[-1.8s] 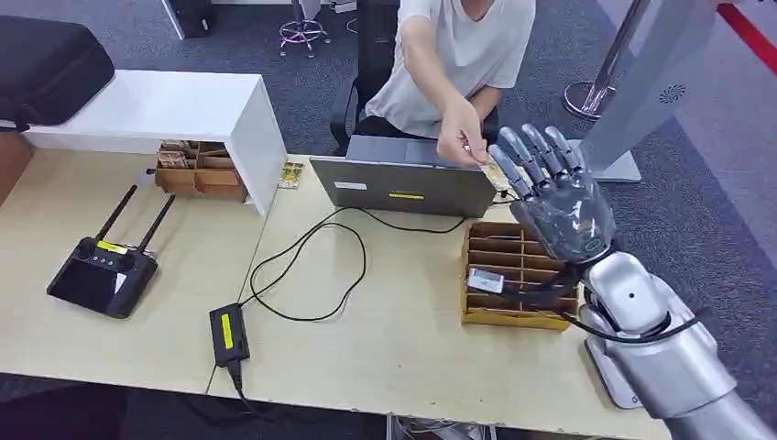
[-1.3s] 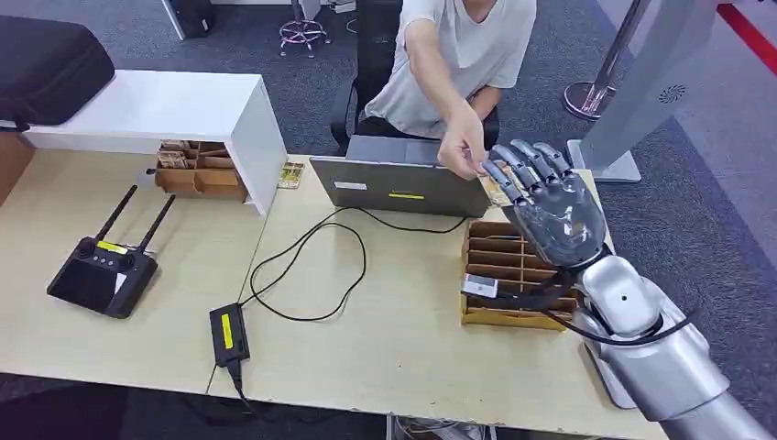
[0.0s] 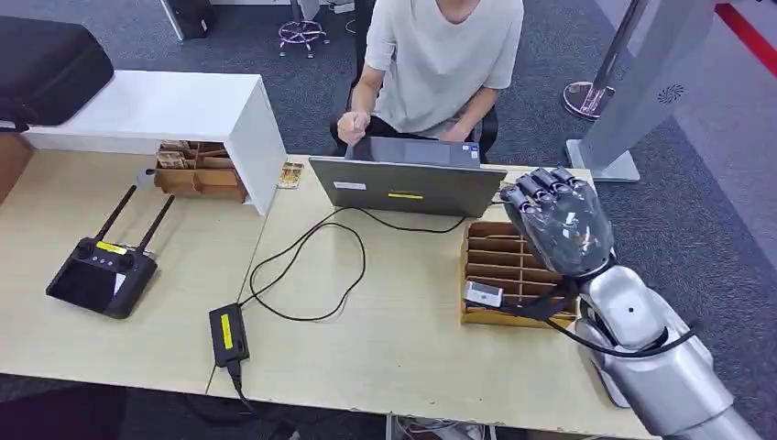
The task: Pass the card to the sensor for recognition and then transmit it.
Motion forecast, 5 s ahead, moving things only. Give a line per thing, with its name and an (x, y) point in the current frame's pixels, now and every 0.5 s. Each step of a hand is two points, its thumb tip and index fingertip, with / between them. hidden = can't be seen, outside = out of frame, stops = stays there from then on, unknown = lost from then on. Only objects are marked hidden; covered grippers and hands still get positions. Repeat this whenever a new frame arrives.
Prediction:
yellow printed card: (514, 194) hidden hidden hidden hidden (619, 339) (621, 339) hidden hidden hidden hidden
five-fingered robot hand: (510, 204)/(506, 192) (531, 206)/(526, 195) (554, 219)/(547, 207) (576, 234)/(567, 221) (599, 249)/(587, 235) (604, 311)/(591, 300) (608, 343)/(595, 334) (608, 352)/(596, 342) (605, 366)/(593, 356) (601, 382)/(588, 371) (592, 389)/(579, 379)
human hand on the left: (361, 125)/(356, 139) (338, 148)/(328, 155) stops

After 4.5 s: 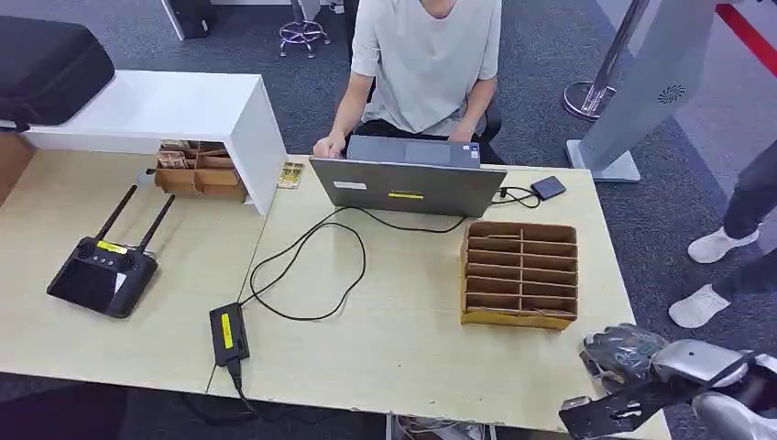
five-fingered robot hand: (601, 382)/(588, 371) (592, 389)/(579, 379) (599, 345)/(585, 334) (587, 292)/(578, 280) (567, 292)/(556, 278) (536, 274)/(526, 260) (503, 247)/(494, 234) (467, 220)/(458, 210) (433, 193)/(424, 180) (459, 168)/(449, 153) (502, 142)/(494, 130)
human hand on the left: (335, 153)/(324, 158) (335, 153)/(324, 158) (335, 153)/(324, 158) (335, 153)/(324, 158) (335, 153)/(324, 158) (335, 153)/(324, 158) (335, 153)/(324, 158) (335, 153)/(324, 158) (335, 153)/(324, 158) (424, 107)/(430, 123) (491, 119)/(493, 137)

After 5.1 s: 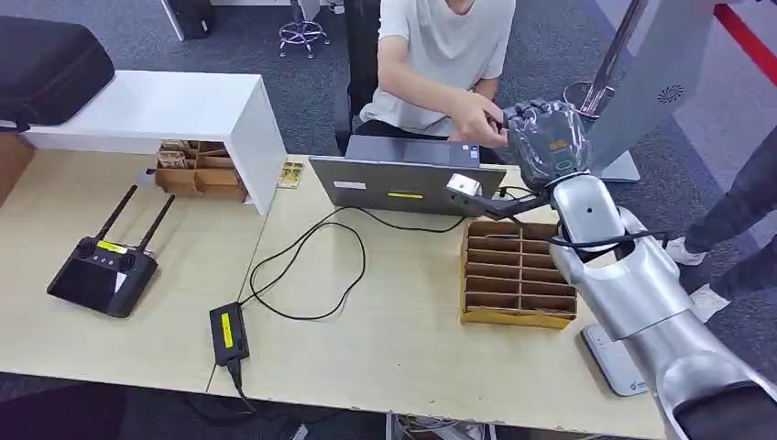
yellow printed card: hidden hidden hidden (353, 98) (310, 141) (291, 170) stops
five-fingered robot hand: (511, 137)/(503, 125) (503, 143)/(495, 129) (501, 157)/(487, 123) (501, 175)/(479, 111) (520, 211)/(489, 132) (568, 251)/(523, 175) (607, 297)/(549, 221) (620, 350)/(558, 274) (611, 388)/(549, 313) (554, 402)/(503, 330) (490, 405)/(455, 334)
human hand on the left: (505, 122)/(505, 140) (503, 128)/(501, 147) (459, 119)/(455, 135) (385, 97)/(381, 111) (316, 127)/(308, 135) (300, 161)/(290, 164) (299, 168)/(288, 171) (307, 160)/(297, 166) (321, 154)/(311, 161) (333, 154)/(321, 159) (333, 154)/(321, 159)

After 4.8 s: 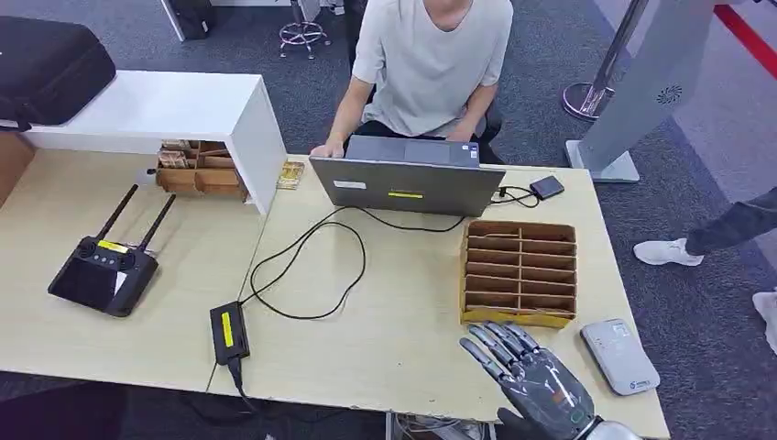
five-fingered robot hand: (499, 412)/(461, 340) (476, 394)/(445, 324) (454, 377)/(428, 307) (453, 360)/(430, 291) (460, 348)/(442, 280) (474, 344)/(459, 276) (488, 335)/(478, 266) (495, 329)/(487, 283) (501, 323)/(497, 301) (501, 333)/(497, 290) (503, 345)/(499, 273)

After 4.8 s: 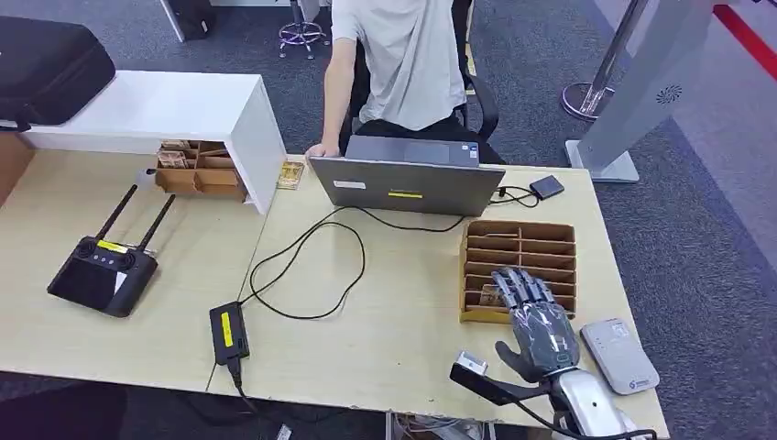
tan printed card: (495, 297) (495, 297) (495, 297) (495, 297) (495, 297) (495, 297) (498, 301) (498, 311) (499, 318) (498, 316) (494, 309)
five-fingered robot hand: (499, 345)/(494, 273) (509, 344)/(507, 273) (519, 342)/(520, 272) (529, 340)/(533, 271) (534, 343)/(535, 272) (517, 339)/(517, 270) (517, 316)/(517, 295) (518, 318)/(516, 299) (518, 319)/(515, 302) (516, 321)/(513, 294) (511, 337)/(509, 271)

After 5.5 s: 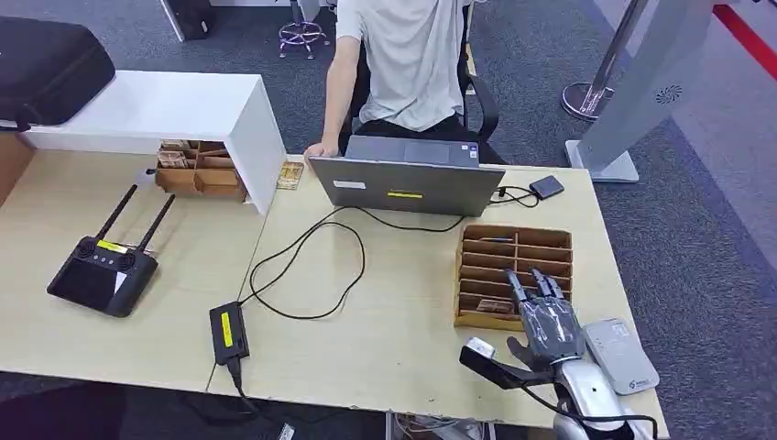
wooden slotted card organizer: (514, 278) (514, 278) (514, 278) (514, 278) (515, 283) (516, 288) (516, 291) stops
tan printed card: hidden hidden hidden hidden hidden (549, 323) (549, 325) (550, 326) (553, 323) (563, 303) (571, 286)
five-fingered robot hand: (511, 339)/(509, 272) (520, 327)/(523, 257) (530, 326)/(535, 256) (540, 328)/(548, 259) (547, 327)/(550, 278) (554, 325)/(553, 297) (559, 326)/(555, 307) (560, 327)/(557, 309) (563, 323)/(559, 305) (575, 300)/(572, 280) (584, 281)/(579, 261)

